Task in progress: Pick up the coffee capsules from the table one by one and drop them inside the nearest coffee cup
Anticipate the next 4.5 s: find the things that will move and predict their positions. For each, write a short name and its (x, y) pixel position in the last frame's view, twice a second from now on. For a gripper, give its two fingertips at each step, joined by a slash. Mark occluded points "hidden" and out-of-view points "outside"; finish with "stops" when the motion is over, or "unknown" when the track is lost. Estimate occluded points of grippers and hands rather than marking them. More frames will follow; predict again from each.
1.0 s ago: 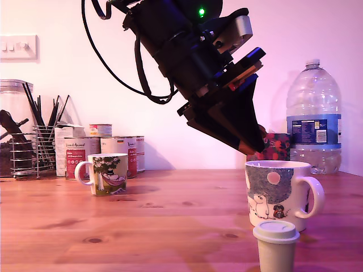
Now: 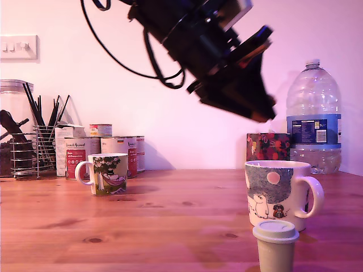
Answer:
copper-brown coffee capsule: (263, 109) (268, 120) (273, 132) (274, 140) (273, 147) hidden hidden hidden hidden hidden
gripper: (264, 122)/(274, 120) (266, 115)/(277, 113) (273, 136)/(284, 134) (271, 158)/(282, 158) (270, 159)/(282, 159) (260, 158)/(298, 157) (283, 149)/(289, 149) (266, 93)/(267, 93) (217, 125)/(217, 125) (182, 158)/(183, 158)

